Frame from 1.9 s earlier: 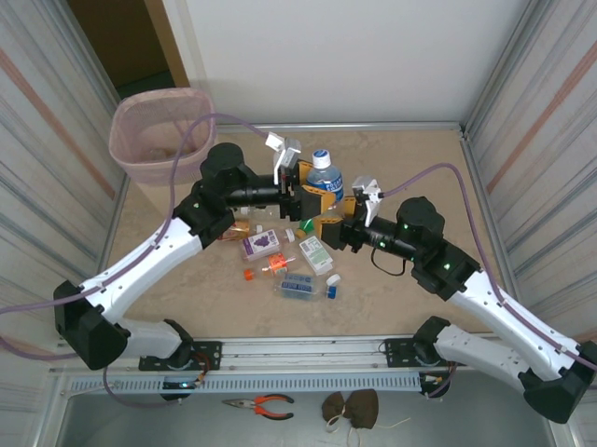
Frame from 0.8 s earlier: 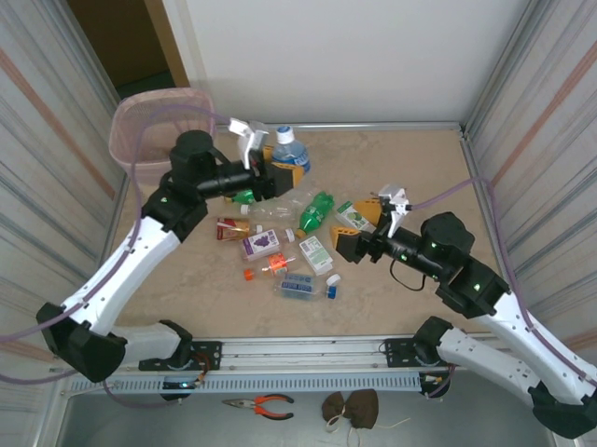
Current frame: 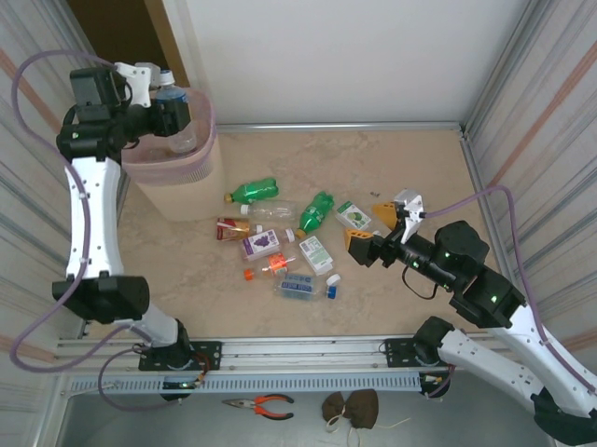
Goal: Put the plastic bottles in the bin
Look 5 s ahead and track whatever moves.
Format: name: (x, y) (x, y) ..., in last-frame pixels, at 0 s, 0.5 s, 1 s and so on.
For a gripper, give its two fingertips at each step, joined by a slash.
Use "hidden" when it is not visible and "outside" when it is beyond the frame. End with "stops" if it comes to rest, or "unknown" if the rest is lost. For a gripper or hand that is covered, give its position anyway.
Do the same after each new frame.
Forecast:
blue-label bottle with white cap: (175, 113) (187, 121) (196, 135) (183, 150) stops
robot's left gripper: (169, 108)/(188, 109) (180, 120)/(198, 119) (187, 134)/(206, 133) (172, 122)/(195, 121) (178, 127)/(198, 128) (203, 148)/(218, 150) (204, 157)/(219, 158) stops
robot's right gripper: (347, 229)/(372, 209) (348, 229)/(373, 209) (342, 228)/(367, 209) (342, 226)/(368, 207) (340, 209)/(370, 200) (358, 213)/(383, 212) (363, 234)/(383, 230) (365, 238)/(382, 232) (363, 239)/(378, 234) (360, 239)/(373, 235) (354, 242)/(368, 237)

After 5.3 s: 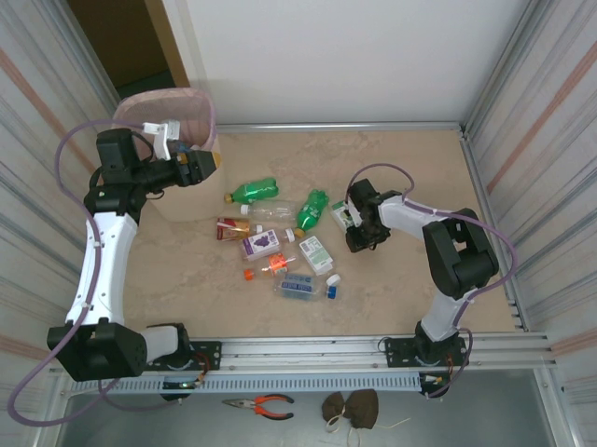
square bottle with lime label: (349, 221) (352, 209) (348, 173) (327, 151) (310, 174) (307, 185) (309, 184) (278, 167) (224, 139) (171, 112) (146, 119)
robot's left gripper: (205, 159)/(219, 159) (207, 156)/(220, 156) (237, 150)/(248, 158) (277, 148)/(284, 179) (305, 158)/(304, 202) (315, 172)/(309, 215) (315, 177)/(310, 211) (312, 171)/(312, 201) (244, 112)/(260, 130) (166, 102)/(188, 106) (129, 118)/(152, 119)
robot's right gripper: (355, 246)/(367, 241) (357, 237)/(368, 233) (349, 207)/(360, 203) (323, 190)/(331, 182) (306, 217)/(310, 201) (304, 223)/(307, 206) (306, 221)/(310, 203) (311, 226)/(321, 194) (328, 222)/(342, 190) (326, 210)/(345, 185) (326, 210)/(345, 186)

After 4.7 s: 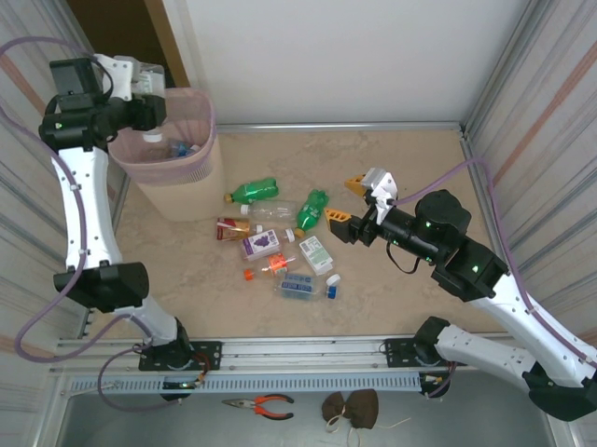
square bottle with lime label: (149, 101) (144, 129) (151, 140) (156, 154) (157, 156) hidden hidden hidden hidden (157, 156) (157, 156)
robot's left gripper: (138, 102)/(161, 105) (132, 129)/(153, 129) (140, 146)/(160, 146) (140, 144)/(166, 142) (144, 113)/(168, 112) (185, 123)/(203, 130) (200, 147)/(216, 158) (204, 163)/(220, 173) (204, 169)/(220, 181) (204, 173)/(220, 184) (206, 174)/(221, 184)
robot's right gripper: (327, 208)/(346, 184) (325, 215)/(343, 191) (327, 219)/(346, 197) (329, 220)/(348, 198) (324, 227)/(342, 207) (324, 241)/(343, 227) (323, 277)/(337, 265) (310, 299)/(324, 284) (308, 308)/(322, 292) (310, 311)/(324, 294) (312, 314)/(322, 303)

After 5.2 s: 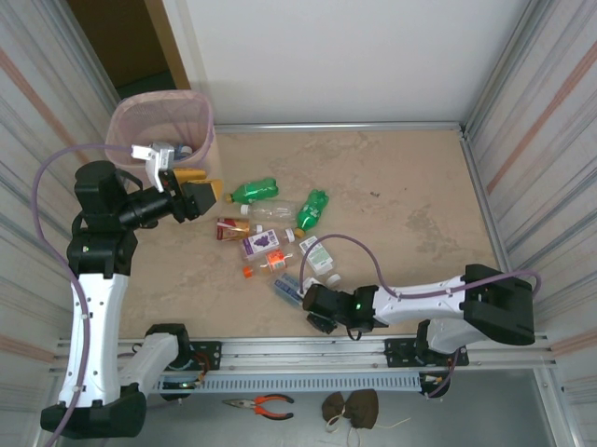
clear bottle with blue cap: (297, 292) (292, 279) (298, 217) (302, 165) (301, 153) (301, 149) (285, 138) (257, 119) (216, 108) (172, 114) (183, 133)
robot's left gripper: (206, 175)/(221, 184) (204, 161)/(219, 170) (218, 145)/(232, 152) (264, 149)/(281, 159) (274, 158)/(292, 161) (294, 157)/(309, 158) (297, 155)/(309, 157) (282, 142)/(296, 145) (205, 100)/(225, 104) (157, 116)/(177, 116) (172, 145)/(191, 145)
robot's right gripper: (313, 315)/(320, 306) (309, 304)/(316, 295) (319, 239)/(328, 233) (306, 201)/(315, 196) (306, 189)/(316, 184) (306, 187)/(316, 182) (306, 187)/(316, 181) (306, 190)/(328, 178) (321, 189)/(344, 176) (324, 195)/(348, 181) (327, 197)/(351, 183)

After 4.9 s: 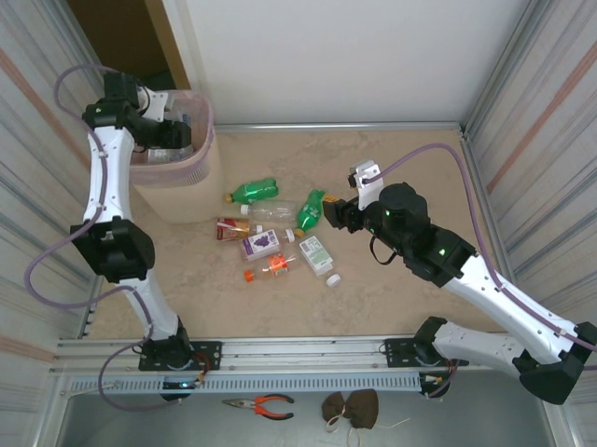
clear bottle with blue cap: (183, 133) hidden hidden hidden hidden hidden hidden (191, 151) hidden hidden (195, 148)
square bottle with white and green label: (319, 260) (319, 260) (319, 260) (319, 260) (319, 260) (319, 260) (320, 254) (321, 240) (310, 198) (298, 181) (289, 189)
robot's left gripper: (170, 139)/(189, 139) (173, 154)/(195, 154) (165, 134)/(189, 135) (175, 133)/(197, 134) (176, 130)/(198, 133) (177, 131)/(198, 133) (178, 129)/(198, 131) (181, 120)/(199, 125) (199, 111)/(214, 126) (256, 131)/(263, 169) (290, 164)/(283, 213)
robot's right gripper: (327, 196)/(351, 183) (327, 198)/(351, 185) (326, 203)/(350, 189) (314, 227)/(335, 213) (311, 258)/(331, 245) (313, 272)/(332, 259) (316, 271)/(332, 259) (318, 253)/(336, 241) (305, 219)/(322, 203) (295, 208)/(309, 184) (289, 220)/(299, 186)

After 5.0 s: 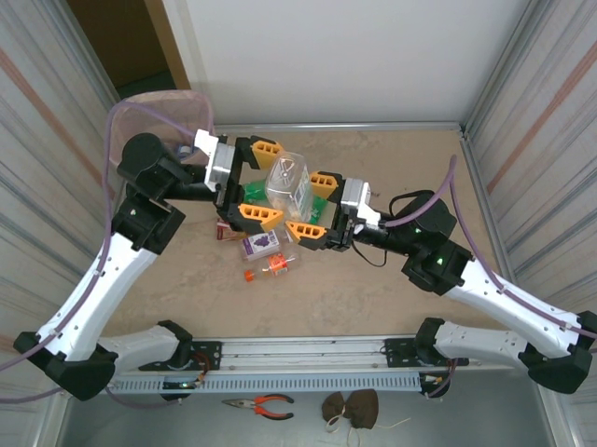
square bottle with white and green label: (289, 189) (288, 192) (276, 174) (258, 144) (236, 121) (199, 128) (161, 135) (158, 143) (163, 152) stops
robot's left gripper: (290, 164)/(283, 213) (295, 180)/(285, 221) (295, 182)/(286, 218) (290, 167)/(288, 201) (215, 103)/(234, 120) (151, 103)/(172, 106) (143, 130)/(163, 129) (152, 157)/(171, 155) (150, 159)/(174, 156) (144, 142)/(170, 140) (151, 127)/(176, 128)
robot's right gripper: (289, 220)/(299, 186) (287, 224)/(296, 188) (287, 223)/(297, 188) (288, 216)/(304, 177) (305, 214)/(325, 175) (305, 215)/(325, 178) (304, 215)/(324, 178) (306, 218)/(327, 182) (306, 217)/(327, 182) (309, 201)/(333, 173) (312, 180)/(338, 172)

